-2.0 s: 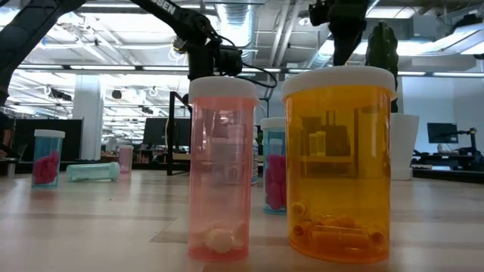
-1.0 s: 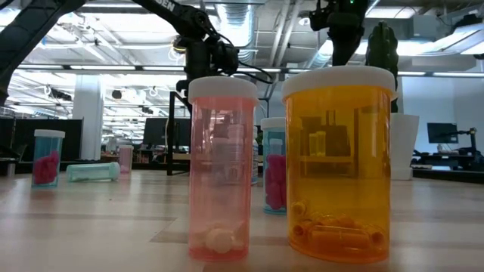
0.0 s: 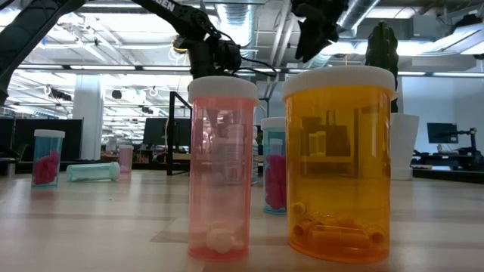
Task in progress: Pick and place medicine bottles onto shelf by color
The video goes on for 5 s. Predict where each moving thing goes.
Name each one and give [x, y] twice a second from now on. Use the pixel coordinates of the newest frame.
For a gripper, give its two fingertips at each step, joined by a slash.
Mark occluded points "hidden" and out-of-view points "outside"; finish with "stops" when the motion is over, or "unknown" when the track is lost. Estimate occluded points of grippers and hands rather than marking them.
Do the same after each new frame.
robot's left gripper: [213, 128]/[212, 128] [208, 136]/[206, 136] [213, 140]/[211, 139] [208, 140]/[207, 139] [209, 140]/[209, 139] [219, 140]/[221, 139] [219, 147]/[222, 148] [217, 155]/[220, 155] [223, 155]/[225, 155] [257, 144]/[259, 143] [270, 138]/[272, 137]

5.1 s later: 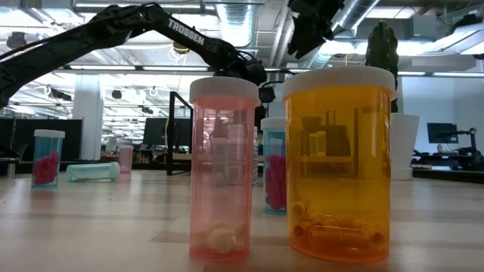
robot's left gripper: [266, 137]/[268, 136] [234, 121]/[236, 120] [235, 106]/[240, 106] [234, 93]/[241, 93] [235, 110]/[243, 111] [237, 129]/[245, 130] [234, 130]/[246, 131] [233, 124]/[249, 126] [225, 84]/[248, 88] [238, 75]/[252, 85] [248, 107]/[254, 106]

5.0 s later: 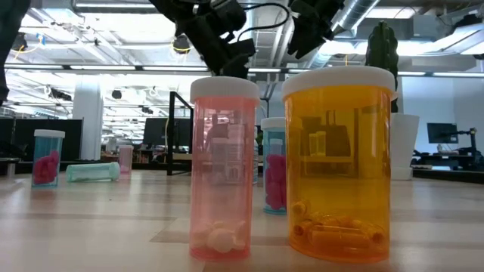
robot's left gripper: [248, 105]/[254, 105] [244, 121]/[249, 123] [240, 124]/[246, 125] [240, 134]/[245, 137] [239, 135]/[242, 139] [238, 136]/[240, 138] [223, 137]/[226, 139] [218, 137]/[220, 140] [219, 136]/[223, 139] [221, 112]/[225, 114] [170, 88]/[177, 89]

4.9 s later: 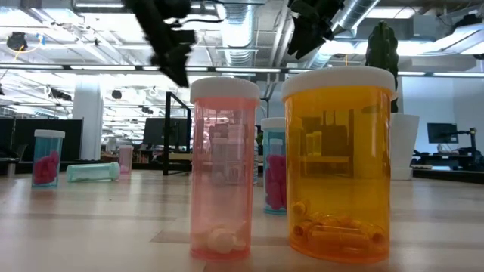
small pink pill bottle: [126, 159] [126, 159] [126, 159] [126, 159] [126, 159] [126, 159] [126, 159] [127, 157] [132, 124] [149, 85] [183, 88]
robot's left gripper: [180, 87]/[185, 88] [130, 108]/[144, 108] [111, 120]/[130, 121] [113, 139]/[134, 138] [113, 150]/[135, 148] [114, 155]/[136, 155] [123, 156]/[134, 156] [126, 155]/[135, 155] [132, 121]/[140, 120] [149, 76]/[157, 76] [186, 83]/[192, 83]

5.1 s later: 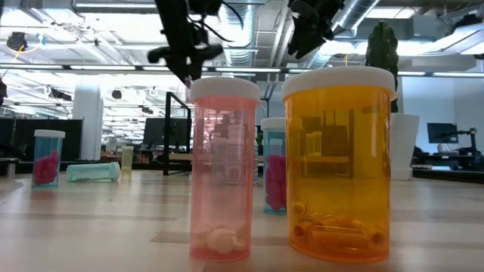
small pink pill bottle: [191, 91] [200, 105] [210, 120] [219, 134] [220, 137] [221, 140] [220, 142] [219, 144] [218, 145] hidden hidden
robot's left gripper: [192, 89]/[199, 89] [206, 111]/[213, 112] [215, 122]/[222, 123] [221, 125]/[227, 126] [224, 130]/[227, 131] [227, 131]/[228, 132] [226, 133]/[226, 133] [225, 141]/[225, 141] [219, 141]/[219, 142] [217, 135]/[217, 136] [215, 136]/[215, 137]

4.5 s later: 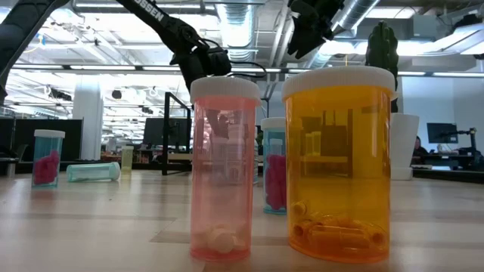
robot's left gripper: [217, 135]/[217, 136] [215, 136]/[215, 137] [213, 141]/[213, 141] [211, 141]/[211, 142] [210, 142]/[210, 142] [212, 138]/[213, 139] [210, 123]/[211, 123] [187, 83]/[189, 82] [130, 102]/[136, 104] [122, 120]/[130, 122] [124, 136]/[135, 138]

